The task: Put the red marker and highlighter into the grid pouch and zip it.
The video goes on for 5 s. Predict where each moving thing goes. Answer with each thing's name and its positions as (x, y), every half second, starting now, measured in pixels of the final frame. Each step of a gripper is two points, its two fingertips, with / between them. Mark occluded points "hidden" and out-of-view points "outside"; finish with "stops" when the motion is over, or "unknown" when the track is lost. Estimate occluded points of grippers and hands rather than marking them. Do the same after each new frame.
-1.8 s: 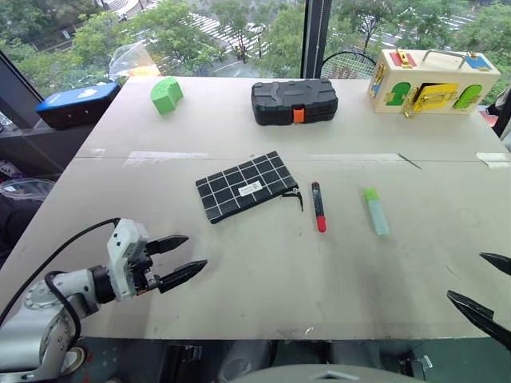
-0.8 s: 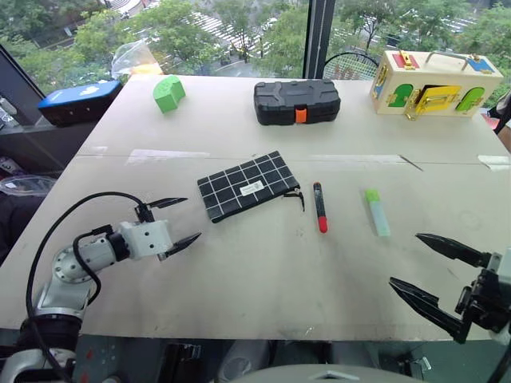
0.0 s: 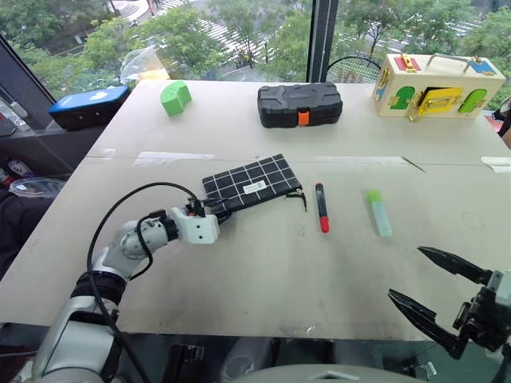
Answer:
black grid pouch: (252, 186) (275, 169) (296, 160) (304, 162) (304, 169) (303, 175) (303, 175) (308, 180) (307, 184) (303, 181) (301, 174)
red and black marker: (319, 207) (317, 207) (313, 207) (311, 207) (311, 207) (311, 207) (310, 207) stops
green highlighter: (379, 213) (375, 212) (370, 210) (368, 210) stops
left gripper: (228, 199)/(232, 212) (246, 174)/(249, 181) (263, 164)/(265, 168) (271, 165)/(273, 169) (271, 169)/(273, 173) (274, 175)/(276, 179) (276, 183)/(278, 188) (281, 184)/(283, 189) (284, 185)/(286, 189) (282, 183)/(283, 187) (278, 177)/(279, 182)
right gripper: (418, 247)/(388, 290) (385, 201)/(352, 233) (361, 176)/(330, 192) (349, 171)/(334, 176) (341, 175)/(336, 178) (329, 183)/(325, 187) (320, 189)/(316, 193) (299, 195)/(295, 199) (280, 200)/(276, 204) (289, 192)/(284, 199) (313, 175)/(306, 185)

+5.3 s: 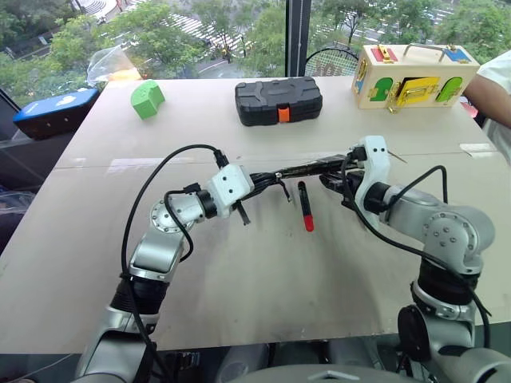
black grid pouch: (300, 169) (301, 172) (301, 177) (298, 174) (292, 167) (282, 157) (280, 162) (290, 172) (298, 180) (300, 180) (290, 171)
red and black marker: (305, 207) (305, 207) (305, 207) (305, 207) (305, 207) (305, 207) (303, 206) hidden hidden (304, 184) (291, 171)
left gripper: (275, 174)/(277, 179) (274, 178)/(276, 183) (277, 180)/(278, 184) (278, 177)/(280, 182) (271, 168)/(273, 172) (253, 159)/(255, 164) (251, 163)/(253, 168) (265, 176)/(267, 180) (276, 186)/(278, 191) (273, 183)/(275, 188) (261, 173)/(262, 178)
right gripper: (327, 164)/(319, 177) (312, 169)/(308, 175) (312, 173)/(309, 179) (304, 171)/(302, 182) (309, 167)/(304, 189) (339, 187)/(313, 203) (309, 201)/(299, 206) (311, 189)/(305, 195) (313, 177)/(311, 187) (323, 171)/(320, 194) (374, 199)/(352, 207)

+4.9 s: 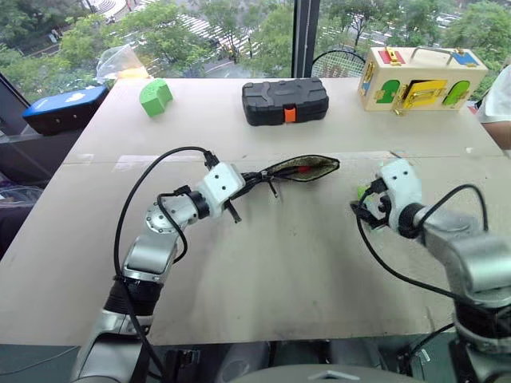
black grid pouch: (290, 171) (292, 172) (302, 180) (302, 182) (307, 180) (308, 177) (306, 178) stops
green highlighter: (370, 209) (365, 210) (330, 181) (314, 186) (307, 181) (309, 182) hidden hidden hidden hidden hidden
left gripper: (260, 173)/(262, 178) (263, 175)/(264, 180) (272, 182)/(274, 187) (286, 196)/(287, 201) (277, 184)/(279, 188) (275, 176)/(276, 180) stops
right gripper: (375, 195)/(350, 204) (369, 212)/(360, 216) (339, 184)/(333, 195) (317, 180)/(315, 192) (335, 162)/(322, 194) (304, 195)/(282, 212) (279, 183)/(264, 195) (282, 185)/(278, 191) (310, 179)/(305, 189) (309, 186)/(296, 197) (280, 183)/(278, 189)

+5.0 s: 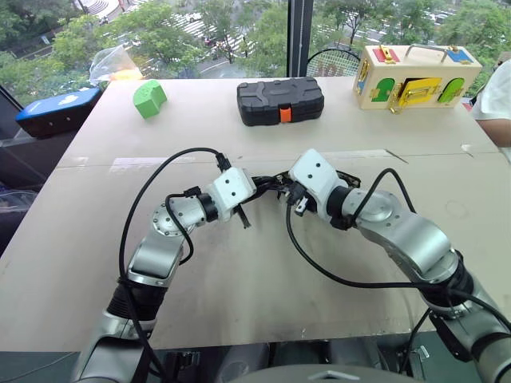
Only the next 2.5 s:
black grid pouch: (307, 182) (307, 182) (308, 184) (313, 180) (317, 187) (313, 200)
left gripper: (273, 178)/(275, 183) (274, 178)/(275, 183) (277, 182)/(279, 186) (277, 185)/(278, 190) (276, 189)/(280, 196) (242, 210)/(256, 233)
right gripper: (280, 184)/(278, 189) (283, 182)/(281, 187) (298, 183)/(295, 188) (334, 175)/(332, 179) (384, 193)/(378, 201) (422, 218)/(396, 246)

